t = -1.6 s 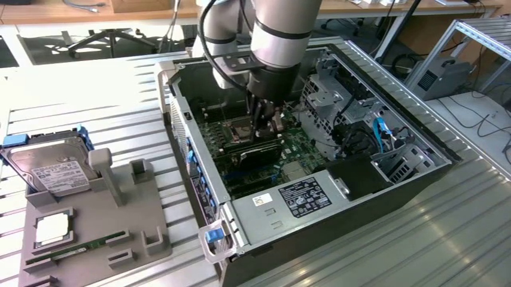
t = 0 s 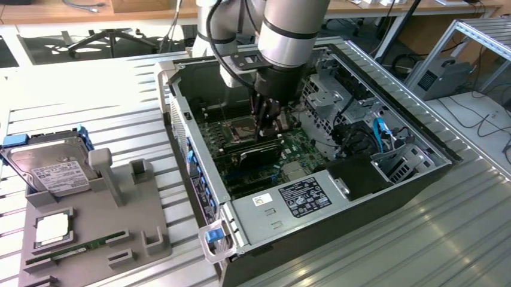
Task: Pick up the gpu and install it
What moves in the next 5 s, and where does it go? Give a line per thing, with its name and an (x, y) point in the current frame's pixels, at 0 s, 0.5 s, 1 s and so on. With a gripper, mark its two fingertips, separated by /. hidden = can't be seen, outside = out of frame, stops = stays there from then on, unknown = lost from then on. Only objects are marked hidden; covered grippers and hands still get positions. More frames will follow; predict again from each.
gripper: (258, 138)/(258, 138) (249, 141)/(249, 141) (240, 145)/(240, 146) (234, 149)/(235, 149) stops

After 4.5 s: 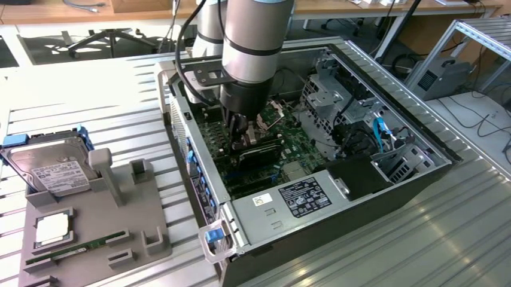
gripper: (234, 151)/(234, 151) (234, 151)/(235, 151) (235, 153)/(235, 153) (235, 153)/(235, 153) (236, 147)/(236, 147) (233, 142)/(234, 143) (226, 144)/(226, 144) (218, 146)/(218, 146) (213, 147)/(213, 148) stops

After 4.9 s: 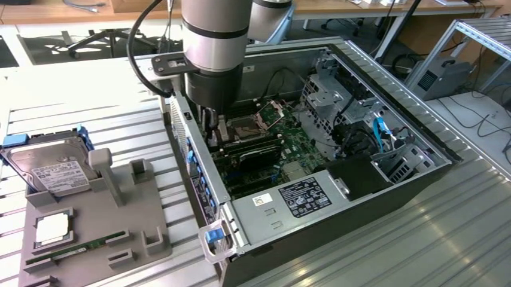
gripper: (210, 148)/(210, 149) (210, 149)/(210, 149) (209, 149)/(209, 149) (209, 149)/(209, 150) (208, 149)/(209, 150) (208, 150)/(208, 150) (211, 149)/(211, 149) (218, 148)/(218, 148) (226, 147)/(226, 147) (235, 146)/(235, 146) (237, 147)/(237, 147)

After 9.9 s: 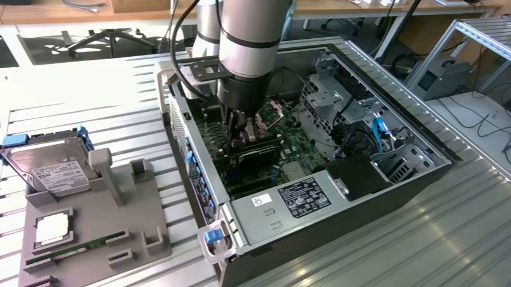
gripper: (233, 148)/(233, 149) (233, 148)/(233, 149) (237, 147)/(237, 147) (241, 146)/(241, 146) (245, 145)/(245, 145) (251, 143)/(251, 144) (255, 142)/(255, 143) (261, 141)/(261, 141) (265, 140)/(265, 140) stops

